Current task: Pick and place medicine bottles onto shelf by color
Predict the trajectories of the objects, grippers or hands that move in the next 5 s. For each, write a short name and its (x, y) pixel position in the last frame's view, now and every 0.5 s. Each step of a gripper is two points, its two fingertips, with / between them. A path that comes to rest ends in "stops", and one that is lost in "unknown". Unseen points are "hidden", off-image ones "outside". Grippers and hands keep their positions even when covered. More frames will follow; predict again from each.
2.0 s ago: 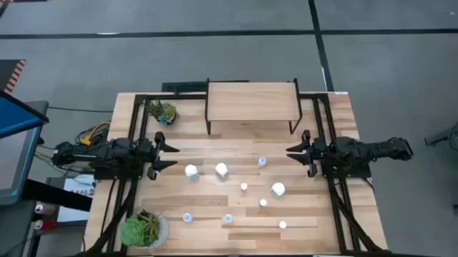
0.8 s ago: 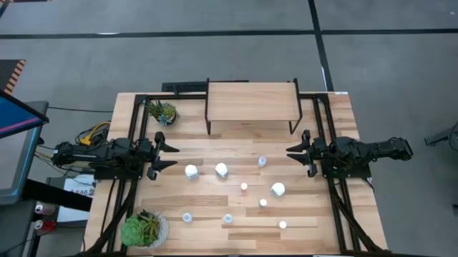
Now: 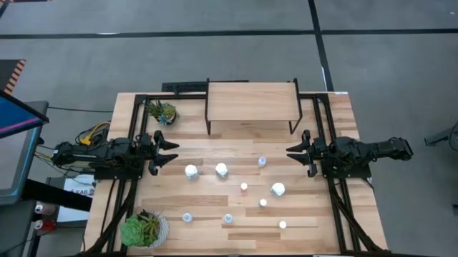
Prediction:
white medicine bottle with pale blue label: (262, 161) (262, 161) (262, 161) (262, 161) (262, 161) (262, 161) (262, 161) (262, 161) (261, 161) (263, 145) (266, 128)
robot's left gripper: (180, 147)/(179, 156) (177, 135)/(177, 138) (169, 120)/(170, 127) (182, 124)/(186, 133) (187, 128)/(191, 137) (187, 128)/(190, 137) (186, 125)/(190, 134) stops
robot's right gripper: (286, 155)/(286, 150) (293, 147)/(292, 142) (312, 132)/(308, 123) (300, 133)/(298, 123) (276, 141)/(279, 132) (269, 158)/(272, 148) (271, 167)/(273, 157) (265, 167)/(266, 157) (262, 167)/(262, 157) (261, 166)/(261, 157) (262, 154)/(262, 150)

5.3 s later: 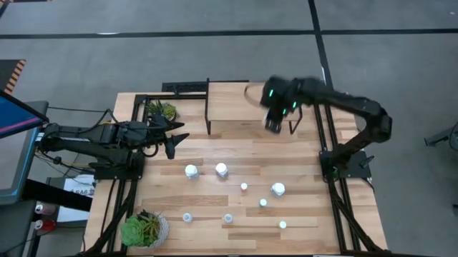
white medicine bottle with pale blue label: (267, 119) hidden hidden hidden hidden (283, 91) stops
robot's left gripper: (185, 124)/(189, 133) (185, 124)/(189, 133) (185, 124)/(189, 133) (185, 124)/(189, 133) (186, 125)/(190, 135) (193, 156)/(192, 167) (196, 187)/(193, 199) (186, 204)/(186, 216) (185, 209)/(185, 223) (186, 210)/(187, 224) (187, 212)/(187, 220)
robot's right gripper: (267, 117)/(268, 113) (280, 91)/(283, 87) (279, 91)/(283, 85) (275, 82)/(280, 75) (283, 99)/(287, 92) (307, 127)/(309, 121) (313, 152)/(315, 146) (312, 161)/(313, 155) stops

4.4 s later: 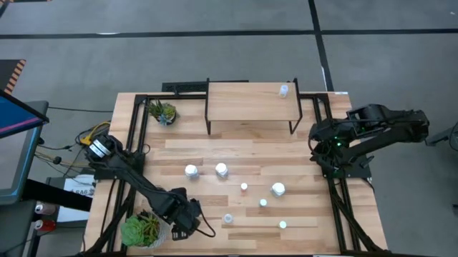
white medicine bottle with pale blue label: hidden hidden hidden (223, 171) (233, 150) (237, 156) stops
robot's left gripper: (185, 210)/(186, 224) (187, 211)/(188, 221) (197, 210)/(197, 215) (224, 163)/(224, 168) (232, 146)/(232, 150) (236, 152)/(236, 156) (238, 155)/(238, 160) (238, 153)/(238, 160) (242, 147)/(241, 154) (222, 146)/(221, 154) (193, 143)/(193, 152)
robot's right gripper: (310, 161)/(311, 155) (310, 161)/(311, 156) (310, 161)/(311, 156) (310, 161)/(311, 156) (310, 160)/(311, 156) (309, 160)/(311, 156) (309, 160)/(311, 156) (309, 160)/(310, 156) (309, 160)/(310, 156) (302, 162)/(302, 157) (275, 166)/(276, 160)

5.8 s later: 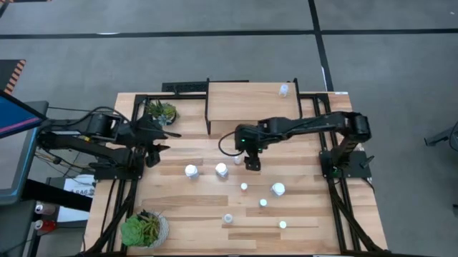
white medicine bottle with pale blue label: (238, 158) hidden hidden hidden hidden hidden hidden (282, 99) stops
robot's right gripper: (244, 162)/(245, 148) (240, 164)/(241, 151) (235, 165)/(236, 152) (235, 163)/(236, 154) (239, 155)/(240, 151) (267, 116)/(270, 112) (280, 100)/(284, 97) (281, 100)/(285, 97) (279, 100)/(283, 97) (278, 100)/(285, 95) (283, 97)/(290, 92)

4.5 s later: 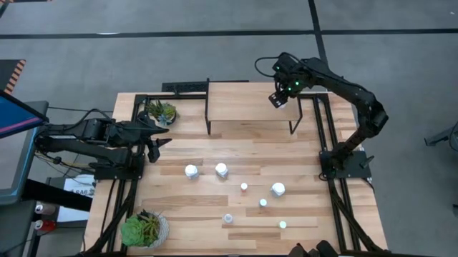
robot's left gripper: (170, 131)/(172, 139) (170, 131)/(172, 139) (169, 131)/(172, 138) (173, 134)/(175, 145) (191, 147)/(191, 159) (210, 171)/(209, 184) (224, 200)/(222, 216) (226, 207)/(223, 222) (232, 210)/(229, 225) (228, 205)/(226, 221) (199, 186)/(198, 203)
robot's right gripper: (278, 100)/(285, 95) (283, 97)/(290, 92) (297, 110)/(304, 104) (312, 143)/(318, 138) (318, 167)/(322, 161) (326, 178)/(327, 171) (328, 180)/(329, 173) (325, 184)/(326, 177) (324, 186)/(325, 179) (324, 186)/(325, 179) (307, 205)/(306, 195)

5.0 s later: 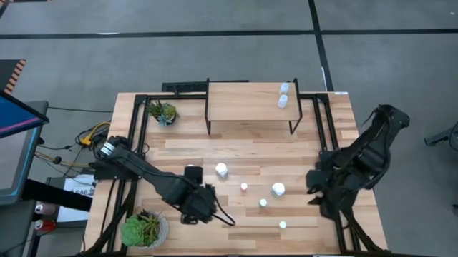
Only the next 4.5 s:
robot's left gripper: (199, 186)/(198, 203) (185, 172)/(182, 190) (165, 163)/(162, 182) (164, 160)/(163, 178) (179, 128)/(184, 143) (187, 133)/(190, 144) stops
robot's right gripper: (307, 205)/(306, 195) (257, 231)/(252, 214) (214, 230)/(209, 213) (217, 223)/(213, 206) (222, 222)/(219, 206) (229, 230)/(225, 214) (228, 226)/(225, 211) (228, 228)/(225, 213) (228, 225)/(226, 210) (227, 224)/(225, 212)

